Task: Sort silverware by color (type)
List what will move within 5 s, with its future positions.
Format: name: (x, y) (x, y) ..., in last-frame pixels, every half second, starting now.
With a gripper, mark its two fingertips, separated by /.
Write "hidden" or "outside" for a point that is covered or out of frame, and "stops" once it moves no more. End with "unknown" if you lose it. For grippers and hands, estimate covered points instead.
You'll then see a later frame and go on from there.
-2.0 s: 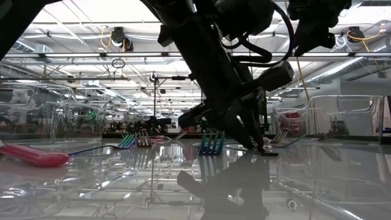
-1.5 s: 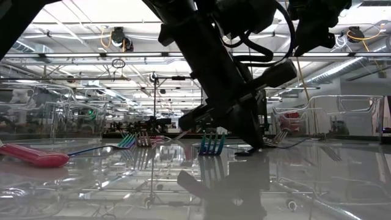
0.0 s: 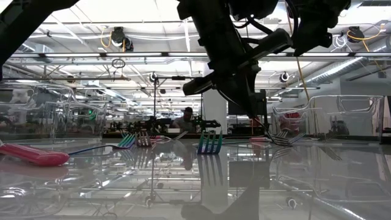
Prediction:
gold metal fork: (254, 119) (255, 118) (256, 118) (258, 117) (258, 116) (258, 116) (258, 116) (255, 112) (258, 87) (256, 57) (254, 39)
robot's left gripper: (250, 116)/(250, 116) (251, 116)/(251, 116) (251, 115)/(251, 115) (253, 114)/(253, 114) (253, 113)/(253, 113) (253, 113)/(253, 113) (254, 113)/(254, 113) (253, 113)/(254, 112) (239, 40)/(251, 30) (217, 6)/outside outside
robot's right gripper: (292, 46)/(295, 55) (298, 39)/(297, 49) (309, 52)/(303, 65) (312, 78)/(299, 92) (303, 105)/(289, 116) (308, 129)/(293, 138) (298, 134)/(292, 137) (300, 134)/(300, 134) (303, 106)/(303, 106) (297, 71)/(297, 71) (270, 34)/(270, 34)

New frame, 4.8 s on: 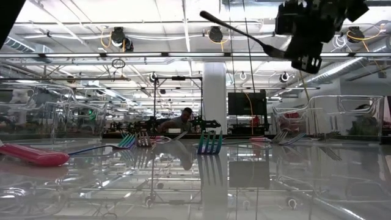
robot's right gripper: (287, 50)/(287, 50) (252, 11)/(252, 11) outside outside outside outside outside outside outside outside outside

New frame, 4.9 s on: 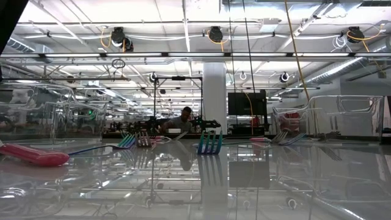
gold metal fork: hidden hidden hidden hidden hidden hidden hidden hidden hidden (287, 7) (292, 39)
robot's right gripper: outside outside outside outside outside outside outside outside outside outside (276, 26)/(276, 26)

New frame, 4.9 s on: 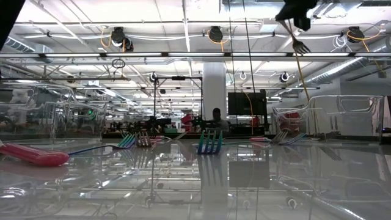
gold metal fork: (291, 34) (294, 61) (308, 82) (313, 86) (316, 97) (316, 111) (317, 132) (318, 136) stops
robot's left gripper: outside outside outside outside outside outside outside outside outside outside (207, 22)/(212, 17)
robot's right gripper: (274, 20)/(274, 20) (277, 45)/(277, 45) (287, 66)/(287, 67) (291, 71)/(291, 71) (297, 80)/(297, 80) (295, 90)/(295, 90) (293, 95)/(295, 97) (293, 95)/(295, 97) (288, 68)/(291, 72) (274, 41)/(276, 45) (260, 13)/(261, 18)

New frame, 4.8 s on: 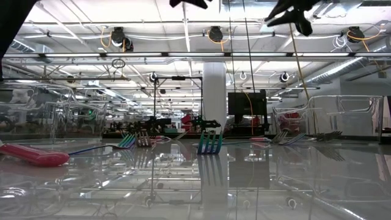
robot's left gripper: (206, 8)/(210, 1) (211, 42)/(216, 37) (216, 65)/(222, 61) (211, 98)/(220, 94) (215, 100)/(226, 98) (226, 120)/(237, 118) (227, 120)/(239, 120) (233, 118)/(247, 118) (217, 105)/(232, 104) (201, 50)/(211, 45) (183, 23)/(191, 17)
robot's right gripper: (264, 22)/(266, 27) (257, 15)/(258, 19) (257, 15)/(258, 19) (258, 12)/(259, 16) (260, 5)/(261, 10) (260, 8)/(261, 13) (260, 9)/(261, 13) (260, 9)/(261, 14) (259, 10)/(260, 15) (236, 46)/(238, 49) (230, 97)/(232, 100)

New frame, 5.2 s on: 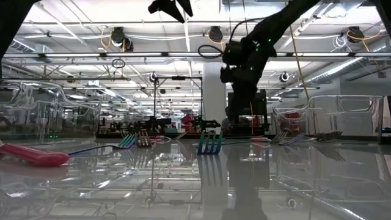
silver metal fork: (242, 139) (242, 139) (242, 139) (242, 138) (241, 109) (242, 62) (244, 38) hidden hidden hidden hidden
robot's left gripper: (184, 22)/(192, 16) (186, 19)/(194, 12) (187, 18)/(195, 10) (188, 16)/(195, 9) (183, 19)/(191, 13) (188, 14)/(195, 9) (188, 14)/(196, 9) outside outside outside outside
robot's right gripper: (232, 113)/(233, 116) (234, 134)/(232, 133) (233, 144)/(231, 142) (235, 146)/(235, 146) (231, 115)/(231, 115) (231, 62)/(232, 62) (230, 27)/(230, 27) (224, 4)/(224, 5) outside outside outside

